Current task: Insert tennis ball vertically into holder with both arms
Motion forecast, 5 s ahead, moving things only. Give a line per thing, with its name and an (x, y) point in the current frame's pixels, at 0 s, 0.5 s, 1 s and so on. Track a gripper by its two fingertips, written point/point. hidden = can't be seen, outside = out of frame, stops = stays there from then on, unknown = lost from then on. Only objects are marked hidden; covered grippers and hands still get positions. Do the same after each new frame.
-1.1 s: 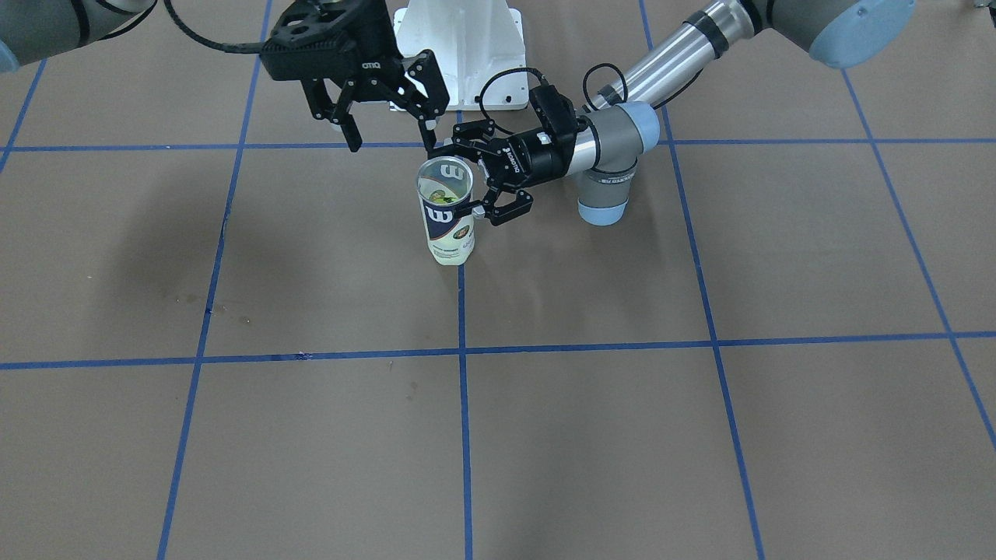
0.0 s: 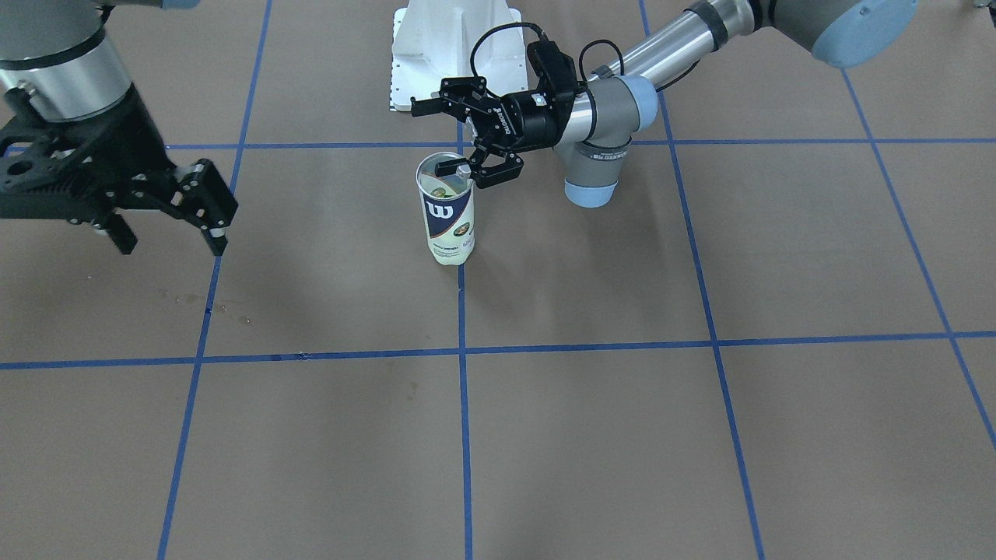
robot's left gripper: (436, 168)/(413, 113) (433, 123)/(407, 64) (473, 121)/(432, 54) (609, 218)/(548, 150) (842, 270)/(762, 204) (955, 295)/(886, 247) outside/(990, 281) outside outside outside outside
robot's right gripper: (225, 251)/(143, 251) (74, 316)/outside outside outside outside outside outside outside outside outside outside

